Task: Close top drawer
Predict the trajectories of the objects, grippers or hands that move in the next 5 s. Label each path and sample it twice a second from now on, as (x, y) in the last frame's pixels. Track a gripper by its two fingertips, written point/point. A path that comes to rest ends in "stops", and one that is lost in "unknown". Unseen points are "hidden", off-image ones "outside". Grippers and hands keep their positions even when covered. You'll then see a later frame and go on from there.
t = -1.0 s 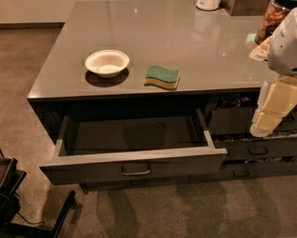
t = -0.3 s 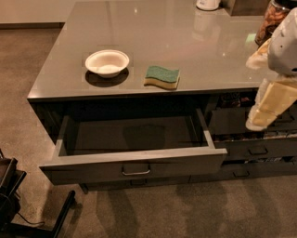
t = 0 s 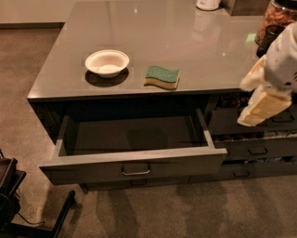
white gripper with yellow fingers: (240, 122)/(241, 87) (223, 134)/(225, 114) (207, 146)/(209, 140) (206, 152)/(208, 147) (197, 169)/(198, 165) (188, 179)/(190, 175) (186, 178)/(187, 174) (184, 177)/(185, 172) (181, 175)/(183, 170) (177, 172)/(179, 167) (177, 167)/(179, 162)

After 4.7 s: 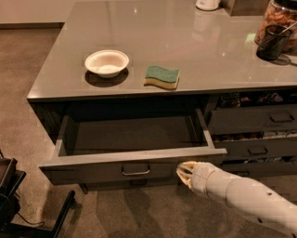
dark gray drawer with metal handle: (133, 148) (133, 145) (133, 141) (133, 137) (132, 133) (132, 130) (132, 128) (132, 125) stops
white gripper with yellow fingers: (177, 171)/(179, 166) (177, 165)/(179, 160) (176, 159)/(178, 154) (173, 152)/(176, 147) (171, 145)/(174, 141) (169, 140)/(171, 136) (167, 135)/(169, 131) (163, 131)/(166, 126) (164, 134)/(166, 130) (166, 140)/(167, 136) (172, 144)/(173, 140)

